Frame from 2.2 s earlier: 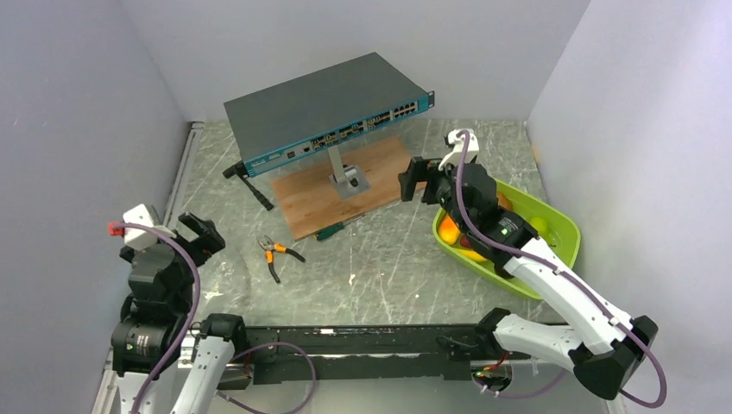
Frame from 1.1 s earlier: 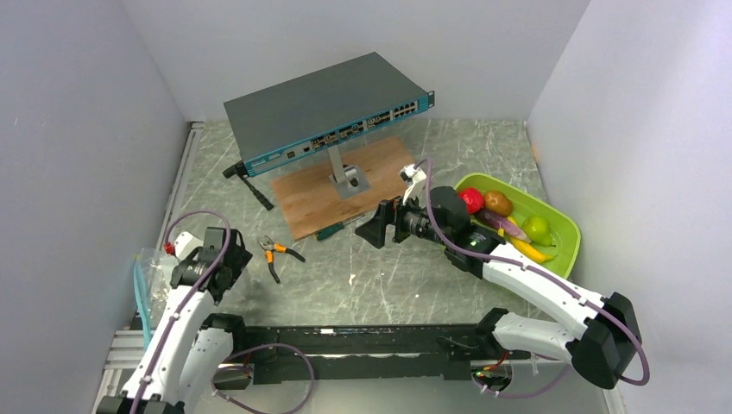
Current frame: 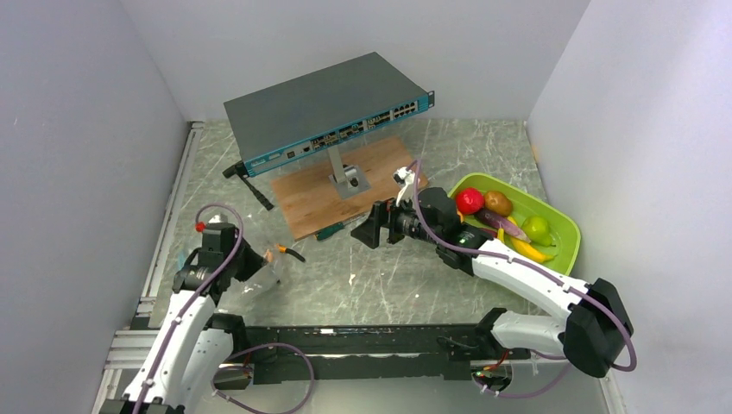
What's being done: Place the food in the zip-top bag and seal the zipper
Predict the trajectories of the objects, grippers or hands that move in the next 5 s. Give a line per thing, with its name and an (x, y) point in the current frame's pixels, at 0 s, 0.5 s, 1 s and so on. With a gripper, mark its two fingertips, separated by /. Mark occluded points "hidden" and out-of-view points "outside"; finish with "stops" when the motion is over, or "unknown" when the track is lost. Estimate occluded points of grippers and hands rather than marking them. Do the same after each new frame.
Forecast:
clear zip-top bag with blue zipper: (226, 263) (246, 260) (265, 257) (274, 256) (277, 252) (281, 250) (283, 249) (285, 258) (287, 270) (291, 260) (292, 256)
robot's left gripper: (265, 261)/(265, 261) (273, 254)/(298, 246) (206, 266)/(234, 242) (220, 266)/(242, 243) (242, 258)/(256, 244) (246, 246)/(246, 246) (253, 246)/(253, 246) (255, 248)/(255, 248) (231, 245)/(251, 225) (212, 258)/(227, 236) (242, 272)/(246, 257)
robot's right gripper: (352, 232)/(374, 222) (351, 233)/(373, 222) (351, 233)/(373, 223) (350, 235)/(373, 224) (347, 240)/(370, 230) (333, 252)/(357, 236) (296, 311)/(309, 274) (288, 289)/(293, 271) (296, 285)/(296, 285) (319, 260)/(319, 260) (319, 257)/(319, 257)

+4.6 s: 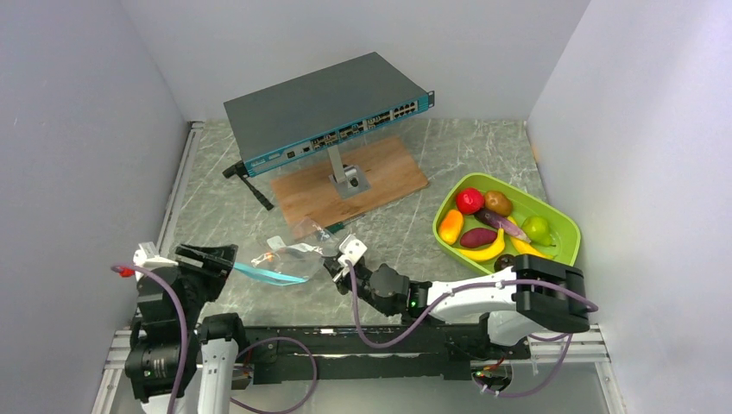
clear zip-top bag with blue zipper: (289, 255) (293, 256) (298, 259) (304, 249) (303, 243) (297, 249) (294, 249) (288, 248) (281, 251) (257, 264) (238, 263)
robot's left gripper: (224, 265)/(234, 246) (242, 273)/(246, 257) (256, 252)/(269, 246) (251, 230)/(277, 242) (250, 219)/(268, 224) (247, 244)/(257, 227) (248, 246)/(251, 227) (261, 237)/(262, 231) (257, 239)/(257, 239) (250, 244)/(250, 244) (242, 245)/(242, 245)
robot's right gripper: (319, 259)/(319, 259) (320, 256)/(320, 256) (321, 254)/(321, 254) (312, 227)/(312, 227) (321, 233)/(321, 233) (323, 235)/(323, 235) (324, 234)/(324, 234) (320, 240)/(320, 240) (316, 255)/(327, 239) (267, 270)/(281, 234) (263, 277)/(274, 248)

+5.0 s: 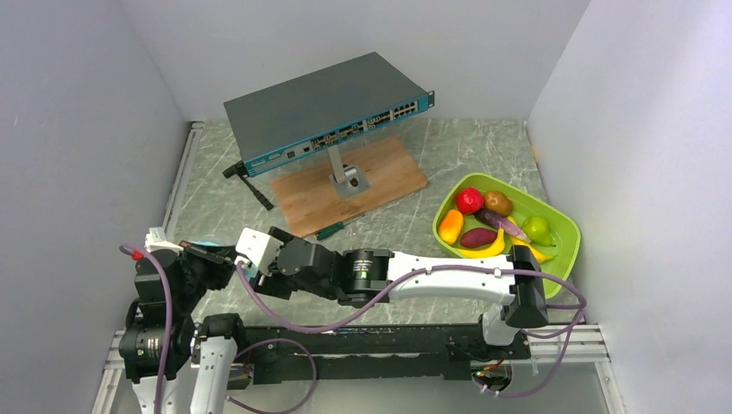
clear zip-top bag with blue zipper: (237, 263) (238, 262) (253, 244) (262, 232) (266, 238) (269, 245) (269, 248) (269, 250) (269, 251) (271, 254) (272, 258)
robot's left gripper: (243, 246)/(243, 246) (250, 250)/(250, 250) (233, 257)/(248, 233) (217, 245)/(240, 234) (238, 242)/(259, 230) (260, 241)/(270, 232) (274, 238)/(283, 232) (263, 239)/(272, 233) (267, 238)/(273, 235) (266, 243)/(266, 243) (284, 247)/(284, 247)
robot's right gripper: (263, 276)/(274, 248) (267, 259)/(269, 254) (280, 249)/(280, 249) (267, 229)/(267, 229) (280, 243)/(280, 243) (281, 245)/(281, 245) (278, 248)/(278, 248) (278, 249)/(278, 249) (276, 251)/(276, 251) (295, 248)/(295, 248) (308, 258)/(316, 253)

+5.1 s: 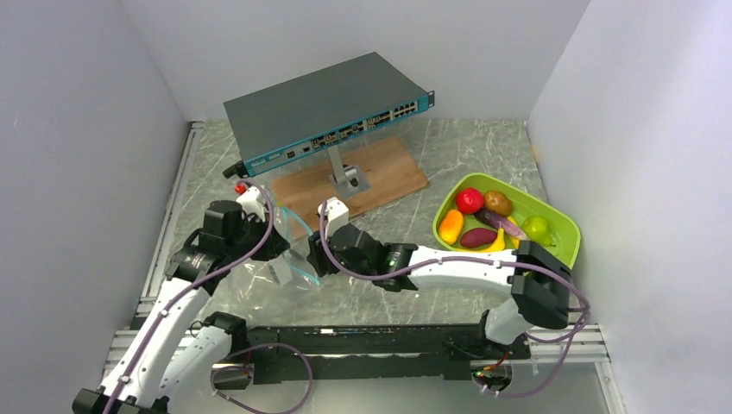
orange mango: (451, 225) (451, 225) (451, 225) (451, 226) (451, 224) (453, 217) (401, 222) (318, 241) (304, 242) (293, 257) (267, 268)
robot's right gripper: (308, 257)/(323, 247) (362, 208)/(388, 203) (437, 194)/(468, 206) (449, 215)/(474, 231) (445, 218)/(463, 231) (451, 212)/(463, 220) (393, 208)/(405, 207) (313, 237)/(325, 234) (301, 241)/(315, 245) (300, 251)/(315, 253) (289, 254)/(315, 254)

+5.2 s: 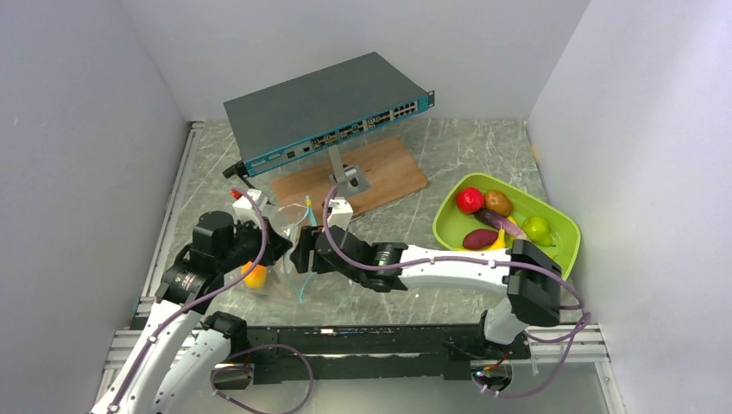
red round fruit: (470, 200) (470, 200) (470, 200) (470, 200) (470, 200) (471, 199) (465, 189) (434, 189) (365, 219) (310, 247) (303, 247)
robot's right gripper: (292, 256)/(315, 252) (336, 226)/(360, 220) (445, 196)/(475, 211) (471, 195)/(494, 219) (466, 191)/(483, 212) (463, 193)/(477, 210) (465, 189)/(471, 194) (440, 192)/(449, 196) (364, 228)/(372, 225) (313, 257)/(320, 250) (310, 260)/(317, 252)

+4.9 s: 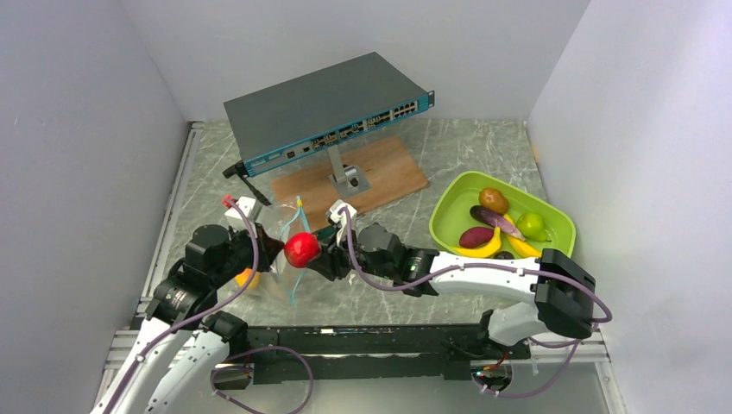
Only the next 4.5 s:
clear zip-top bag with blue zipper: (276, 254) (283, 257) (284, 256) (284, 255) (286, 257) (290, 255) (300, 258) stops
orange mango: (248, 274) (257, 276) (259, 280) (261, 281) (261, 280) (271, 282) (303, 292) (314, 298) stops
red round fruit: (302, 249) (297, 237) (287, 229) (279, 232) (274, 246) (280, 249) (299, 256) (307, 263) stops
robot's right gripper: (309, 261)/(316, 253) (305, 252)/(313, 245) (286, 243)/(295, 237) (279, 238)/(300, 227) (288, 242)/(310, 228) (315, 251)/(339, 235) (315, 249)/(340, 231) (309, 247)/(332, 231) (303, 244)/(311, 239) (313, 230)/(340, 213)

